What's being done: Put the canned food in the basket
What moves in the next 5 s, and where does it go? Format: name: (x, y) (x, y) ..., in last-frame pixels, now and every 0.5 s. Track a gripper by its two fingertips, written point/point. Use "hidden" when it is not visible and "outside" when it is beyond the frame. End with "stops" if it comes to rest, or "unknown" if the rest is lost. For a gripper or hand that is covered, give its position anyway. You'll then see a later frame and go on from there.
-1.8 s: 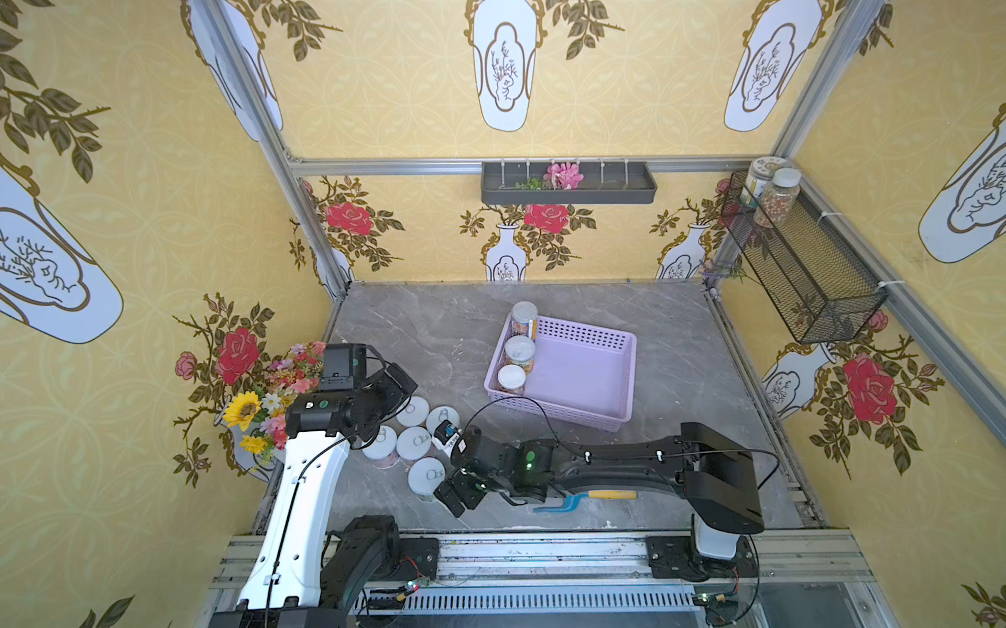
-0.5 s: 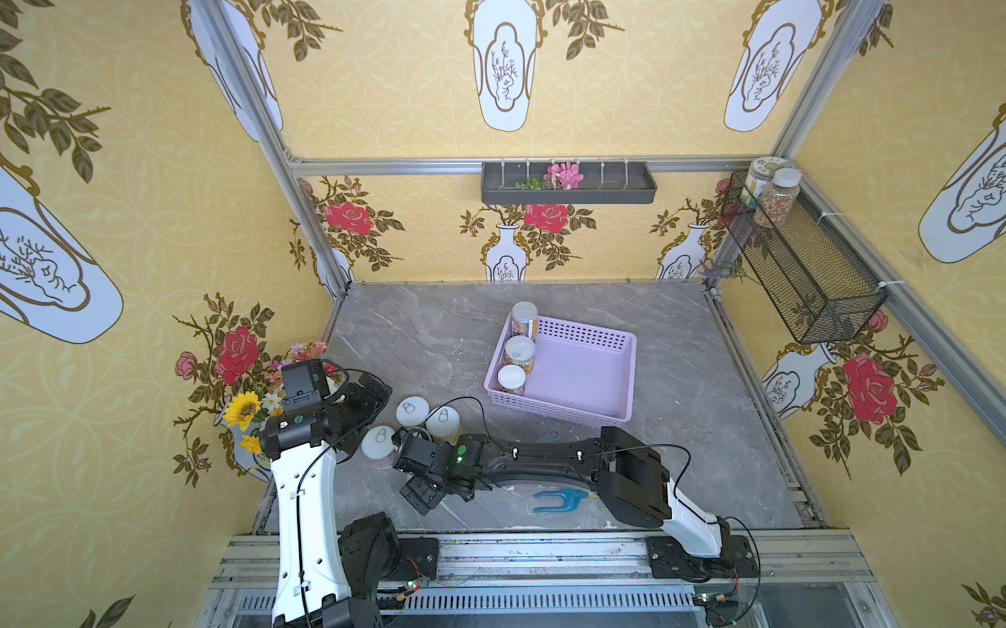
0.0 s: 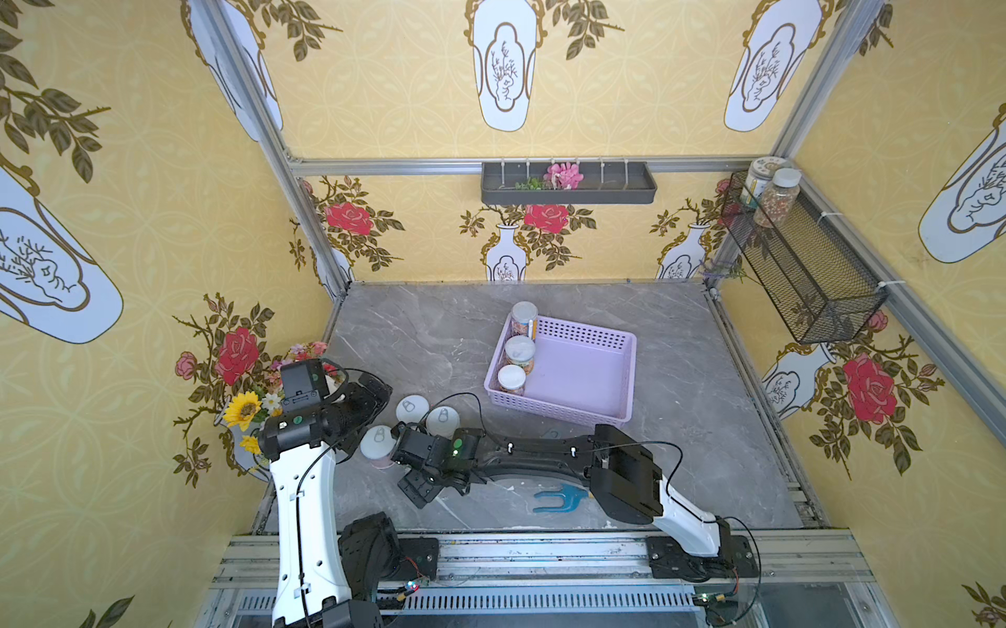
green-label can: hidden hidden hidden (456, 469) (495, 437) (540, 397) (565, 368) (558, 355) (555, 350) stops
robot's left gripper: (366, 426)/(390, 388) (366, 426)/(390, 388) (366, 426)/(391, 388) (378, 427)/(406, 393) (438, 417)/(471, 394) (487, 414)/(523, 401) (493, 398)/(530, 386) (487, 387)/(523, 378) stops
robot's right gripper: (410, 488)/(438, 459) (410, 488)/(440, 458) (410, 486)/(437, 458) (426, 485)/(451, 458) (476, 457)/(504, 435) (544, 389)/(575, 382) (553, 360)/(581, 356) (541, 346)/(568, 341) (539, 339)/(565, 334) stops

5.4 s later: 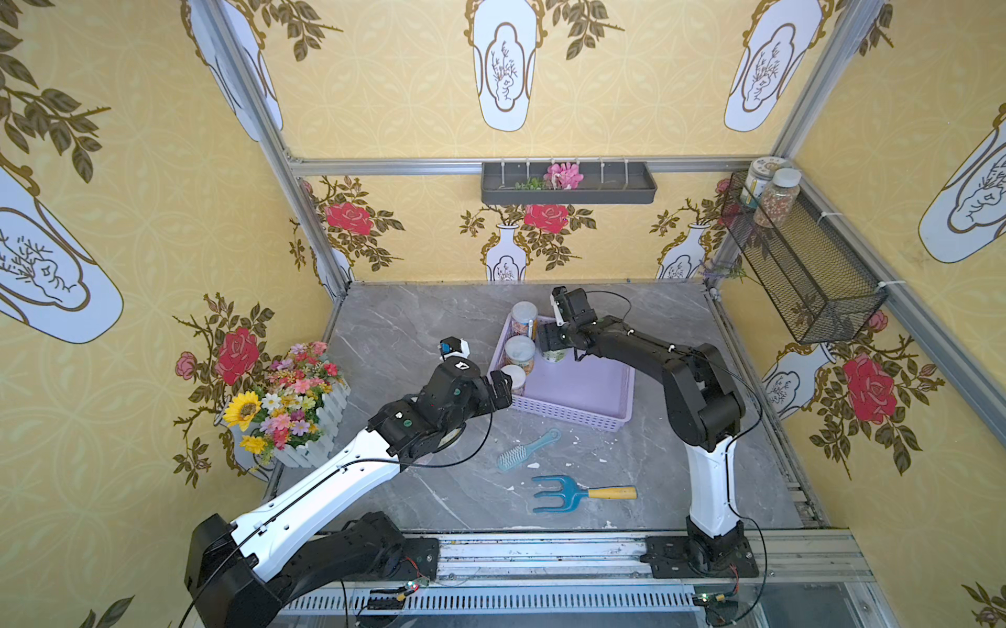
yellow-label can: (445, 427) (445, 427) (445, 427) (445, 427) (445, 427) (446, 428) (450, 429) (457, 429) (459, 429) (458, 429) (467, 423)
robot's left gripper: (472, 390)/(511, 380) (453, 400)/(495, 390) (426, 425)/(466, 407) (421, 422)/(460, 404) (423, 420)/(461, 402) (425, 420)/(463, 404) (432, 426)/(470, 409) (439, 430)/(475, 418) stops
robot's right gripper: (541, 336)/(571, 330) (546, 346)/(580, 339) (530, 392)/(562, 375) (532, 411)/(561, 391) (526, 429)/(551, 406) (526, 432)/(551, 408) (527, 430)/(553, 407) (532, 427)/(560, 405) stops

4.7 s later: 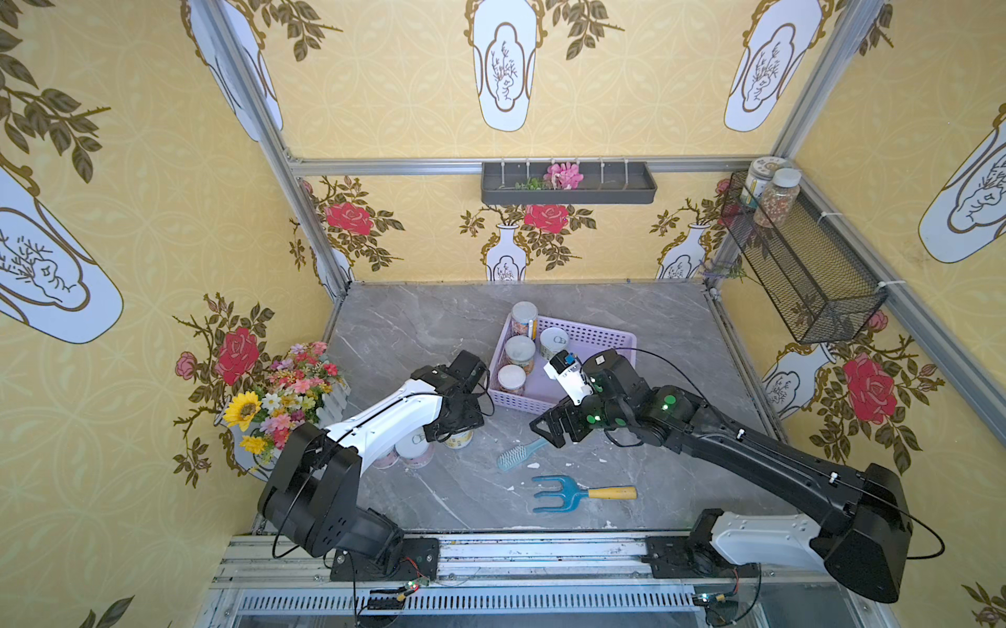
yellow-label can: (457, 429) (473, 419) (516, 390) (550, 368) (559, 364) (555, 365) stops
robot's left gripper: (440, 432)/(472, 422) (450, 419)/(484, 413) (497, 386)/(532, 387) (533, 360)/(566, 365) (543, 356)/(573, 365) (537, 359)/(566, 368) (541, 354)/(570, 364) (536, 358)/(564, 369) (534, 353)/(567, 366) (538, 343)/(572, 352) (494, 374)/(533, 373)
robot's right gripper: (531, 427)/(560, 405) (539, 423)/(568, 404) (563, 405)/(592, 394) (597, 391)/(632, 390) (608, 381)/(645, 377) (607, 387)/(645, 383) (607, 390)/(644, 387) (606, 392)/(643, 388) (606, 392)/(643, 389) (604, 392)/(641, 391) (571, 396)/(605, 394)

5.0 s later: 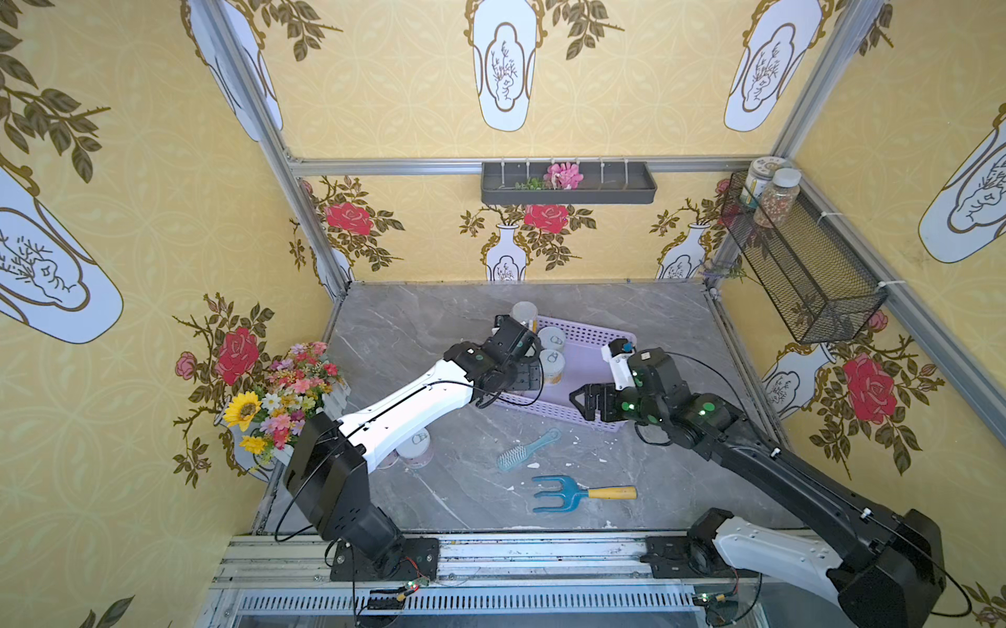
orange-label can: hidden hidden hidden (412, 411) (412, 411) (412, 411) (412, 410) (420, 400) (471, 389) (518, 382) (542, 381)
robot's left gripper: (494, 374)/(533, 373) (441, 392)/(481, 378) (402, 410)/(439, 387) (392, 408)/(429, 388) (392, 417)/(427, 400) (395, 419)/(426, 404) (395, 418)/(425, 404) (401, 405)/(432, 391) (452, 388)/(486, 381) (503, 376)/(537, 376) (525, 371)/(557, 376)
robot's right gripper: (571, 396)/(605, 394) (498, 427)/(533, 406) (470, 442)/(499, 414) (477, 449)/(504, 416) (480, 448)/(507, 415) (479, 448)/(507, 416) (479, 449)/(506, 417) (492, 433)/(521, 408) (521, 415)/(551, 396) (557, 400)/(591, 388) (586, 398)/(623, 394)

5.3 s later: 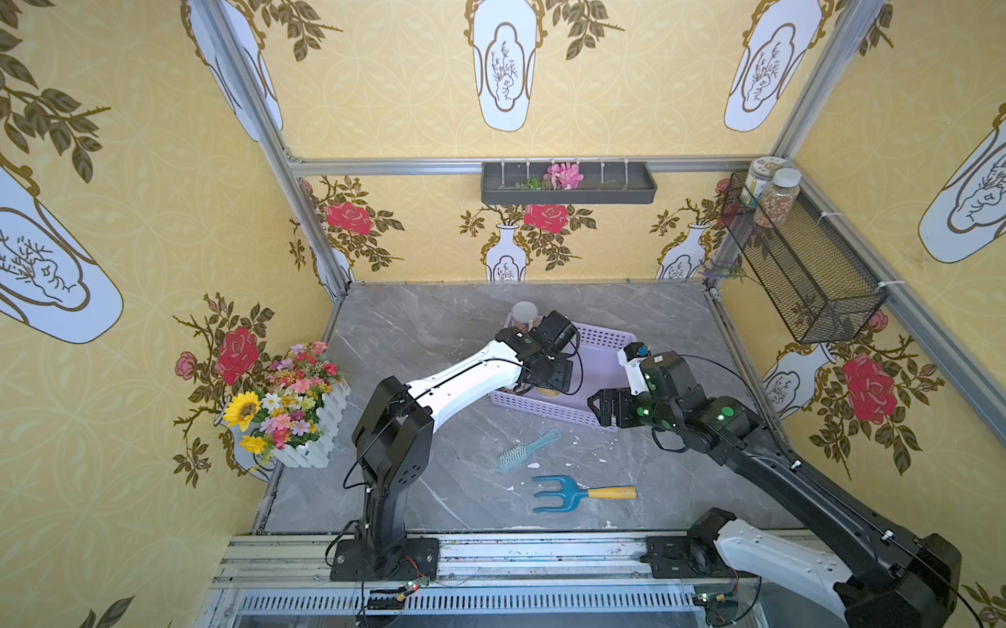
robot's left gripper: (532, 374)/(564, 380) (547, 379)/(578, 385) (530, 384)/(561, 392) (526, 386)/(556, 394) (523, 384)/(556, 392) (523, 375)/(558, 382) (496, 376)/(534, 376) (424, 383)/(465, 366) (390, 392)/(435, 368) (383, 400)/(428, 375) (381, 402)/(426, 377)
robot's right gripper: (589, 401)/(626, 398) (600, 405)/(639, 405) (590, 409)/(627, 406) (587, 409)/(623, 406) (585, 409)/(621, 406) (586, 409)/(622, 406) (558, 426)/(593, 413) (482, 460)/(511, 429) (437, 463)/(462, 429) (414, 462)/(437, 428) (404, 460)/(427, 426)

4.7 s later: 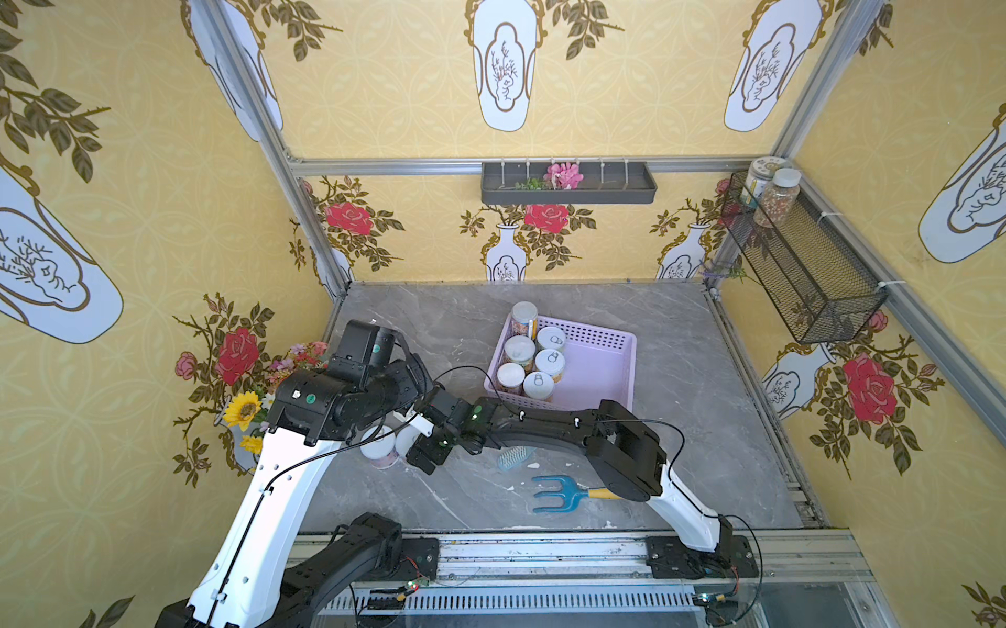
pink-label can: (412, 444) (412, 443) (412, 443) hidden (427, 450) (462, 464) (524, 433) (582, 398) (591, 374) (585, 355) (580, 349)
robot's left gripper: (382, 402)/(427, 376) (381, 403)/(426, 377) (382, 403)/(427, 378) (382, 403)/(427, 378) (382, 403)/(427, 378) (392, 398)/(435, 375) (444, 392)/(486, 379) (499, 397)/(539, 392) (523, 401)/(564, 401) (516, 406)/(555, 405) (514, 407)/(553, 405)
robot's right gripper: (409, 461)/(432, 427) (399, 458)/(422, 423) (399, 455)/(420, 421) (403, 455)/(421, 425) (415, 461)/(432, 432) (449, 482)/(469, 451) (511, 442)/(537, 418) (581, 389)/(611, 382) (580, 356)/(609, 355) (570, 348)/(597, 344) (568, 342)/(594, 338)

